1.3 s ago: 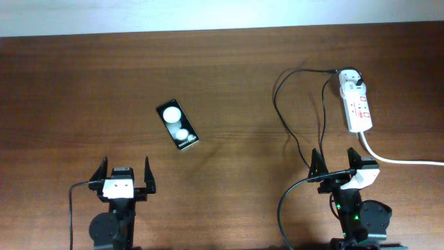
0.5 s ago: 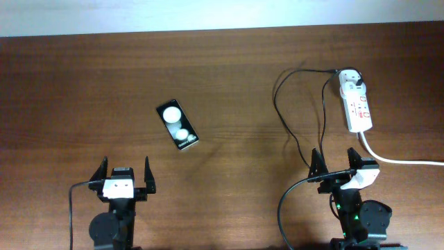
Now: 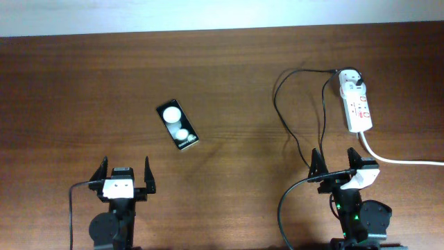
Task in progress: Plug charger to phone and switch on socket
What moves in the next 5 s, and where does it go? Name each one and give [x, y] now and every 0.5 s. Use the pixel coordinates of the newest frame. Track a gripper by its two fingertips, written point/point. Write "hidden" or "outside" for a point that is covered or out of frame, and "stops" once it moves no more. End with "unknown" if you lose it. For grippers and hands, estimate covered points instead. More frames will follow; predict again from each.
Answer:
robot's left gripper: [107, 159]/[146, 158] [107, 159]/[146, 158] [107, 159]/[146, 158] [105, 146]/[149, 151] [86, 135]/[138, 143] [110, 122]/[149, 124] [138, 151]/[169, 147] [130, 126]/[167, 112] [148, 118]/[180, 103] [158, 124]/[187, 111] [163, 129]/[191, 116]

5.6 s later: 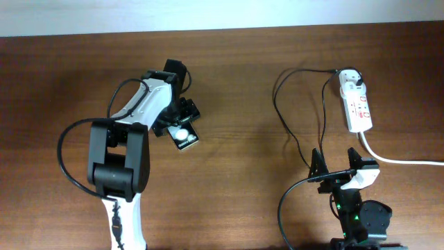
black smartphone: [178, 124] [178, 124] [177, 126] [174, 117] [158, 117] [150, 133] [166, 140] [199, 140] [213, 136] [220, 122] [221, 118]
robot's left gripper: [165, 134]/[192, 121] [166, 131]/[190, 119] [168, 129]/[187, 119] [165, 121]/[185, 110] [145, 119]/[169, 105] [131, 138]/[157, 122] [152, 143]/[178, 130] [192, 145]/[212, 131] [205, 143]/[223, 125] [212, 129]/[227, 110] [218, 122]/[230, 99]
robot's right gripper: [316, 149]/[350, 149] [316, 149]/[350, 149] [316, 149]/[350, 149] [316, 149]/[350, 149] [316, 149]/[350, 149] [316, 149]/[350, 149] [316, 149]/[350, 149] [316, 149]/[350, 149] [316, 149]/[350, 149] [316, 149]/[349, 149] [282, 178]/[291, 170]

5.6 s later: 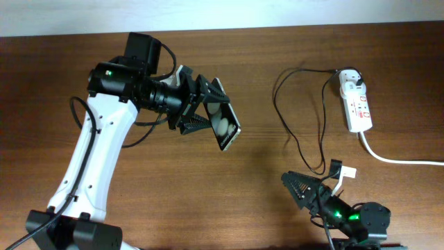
black smartphone: [221, 114] [221, 109] [214, 106] [209, 103] [209, 103] [209, 103] [209, 103] [208, 103] [211, 111] [206, 123] [201, 135]
robot's left gripper: [213, 122]/[227, 100] [211, 122]/[226, 102] [204, 112]/[219, 93] [199, 111]/[214, 89] [199, 111]/[214, 89] [199, 111]/[214, 89] [198, 112]/[214, 89] [179, 119]/[200, 89] [112, 202]/[143, 180] [171, 164]/[176, 136] [178, 149]/[179, 123]
robot's right gripper: [284, 175]/[289, 173] [300, 161]/[322, 157] [274, 138]/[296, 129] [208, 123]/[237, 111] [206, 107]/[219, 105] [207, 108]/[213, 108] [210, 108]/[211, 108] [211, 108]/[212, 108] [221, 115]/[221, 116] [221, 126]/[222, 126] [205, 139]/[205, 139]

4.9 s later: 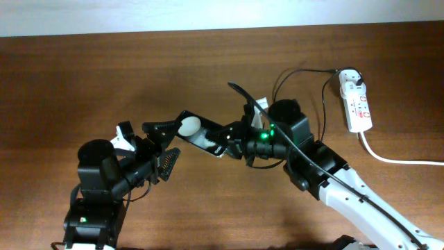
black smartphone: [202, 133] [196, 140] [190, 142] [185, 146] [188, 154] [202, 163] [206, 165] stops
black charger cable: [309, 110] [309, 110] [309, 110] [309, 110] [309, 110] [309, 110] [309, 110] [312, 114] [319, 132] [320, 130] [321, 128]
robot's left gripper: [177, 149]/[178, 123] [185, 148]/[182, 125] [185, 138]/[183, 128] [184, 134]/[184, 133] [180, 158]/[180, 157] [203, 160]/[203, 159] stops
robot's right gripper: [207, 137]/[208, 137] [201, 141]/[201, 142] [193, 146]/[193, 146] [192, 142]/[195, 151] [234, 133]/[258, 146] [285, 98]/[310, 113] [279, 83]/[295, 92] [277, 98]/[277, 98] [261, 141]/[290, 143] [283, 107]/[308, 122] [296, 108]/[305, 115]

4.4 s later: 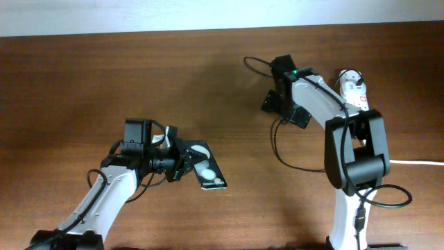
black smartphone: [206, 165] [206, 165] [206, 165] [209, 147] [213, 122] [207, 107] stops
black charger cable: [319, 131] [321, 128] [321, 128] [330, 134] [316, 148] [298, 153] [293, 153] [292, 153] stops
robot's left gripper: [205, 159]/[206, 158] [205, 159]/[206, 158] [205, 159]/[206, 158] [208, 150]/[209, 150] [217, 114]/[217, 113] [209, 96]/[209, 96] stops
robot's right gripper: [274, 110]/[300, 123] [298, 107]/[309, 116] [298, 110]/[302, 112] [287, 104]/[287, 104] [262, 145]/[262, 145] [232, 161]/[232, 161] [229, 158]/[229, 158] [226, 158]/[226, 158] [226, 159]/[226, 159] [223, 156]/[223, 156] [218, 152]/[222, 151]

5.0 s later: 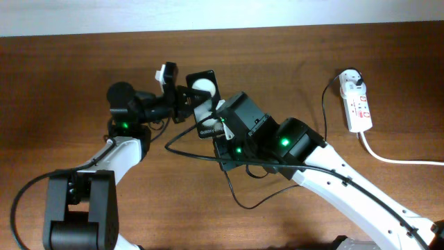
black smartphone: [206, 104] [208, 99] [210, 105] [216, 110] [235, 97] [232, 124] [230, 133] stops
black charger cable: [289, 153] [291, 151] [290, 153] [291, 155] [298, 153] [297, 161] stops
robot's left gripper: [211, 97]/[211, 96] [212, 91]/[212, 91] [211, 95]/[211, 95] [224, 111]/[224, 111] [240, 89]/[240, 89] [237, 118]/[237, 118] [234, 130]/[238, 129] [228, 128]/[247, 124] [220, 124]/[242, 122] [201, 128]/[227, 126] [141, 152]/[171, 145]
robot's right gripper: [218, 152]/[222, 151] [223, 148]/[227, 147] [220, 144]/[220, 144] [230, 151]/[244, 146] [321, 193]/[355, 171] [323, 197]/[363, 176] [324, 202]/[364, 181] stops

